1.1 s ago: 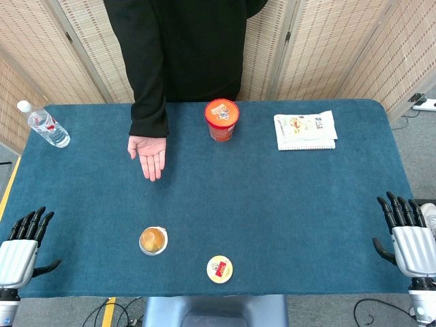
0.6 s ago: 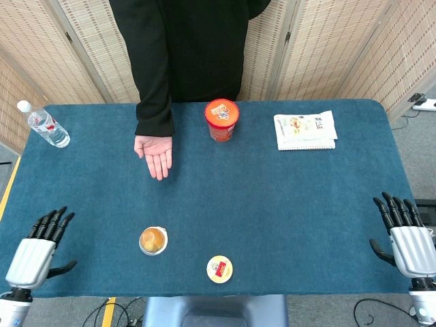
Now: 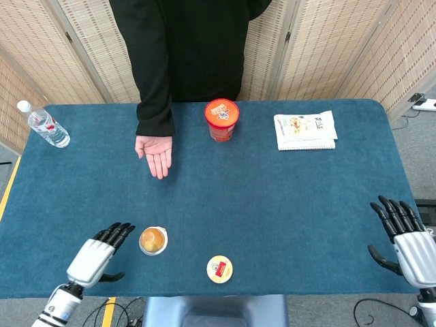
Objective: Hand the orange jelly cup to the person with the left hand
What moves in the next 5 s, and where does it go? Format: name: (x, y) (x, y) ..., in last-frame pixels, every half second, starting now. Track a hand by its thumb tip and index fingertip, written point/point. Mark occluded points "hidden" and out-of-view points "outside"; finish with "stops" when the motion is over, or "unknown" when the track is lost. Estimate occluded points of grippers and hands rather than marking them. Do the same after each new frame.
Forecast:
orange jelly cup: (153, 240) (153, 240) (153, 242) (153, 243) (153, 238) (160, 211) (168, 171) (170, 160) (168, 159) stops
left robot hand: (125, 274)/(136, 227) (141, 262)/(153, 221) (147, 257)/(157, 224) (152, 257)/(159, 231) (152, 252)/(158, 225) (160, 226)/(166, 198) (166, 185)/(175, 157) (167, 179)/(184, 139) (136, 198)/(143, 150) (61, 225)/(49, 175) (19, 240)/(0, 192)
right robot hand: (369, 246)/(371, 203) (376, 253)/(379, 209) (380, 254)/(385, 211) (382, 254)/(389, 211) (379, 253)/(384, 210) (378, 249)/(383, 206) (384, 237)/(394, 194) (383, 235)/(393, 192) (379, 238)/(385, 195) (373, 235)/(376, 193) (368, 230)/(371, 189)
human hand: (140, 159)/(154, 176) (144, 159)/(160, 176) (145, 158)/(163, 175) (144, 157)/(163, 174) (142, 161)/(162, 178) (142, 168)/(165, 186) (145, 167)/(167, 188) (143, 164)/(167, 182) (141, 163)/(165, 181) stops

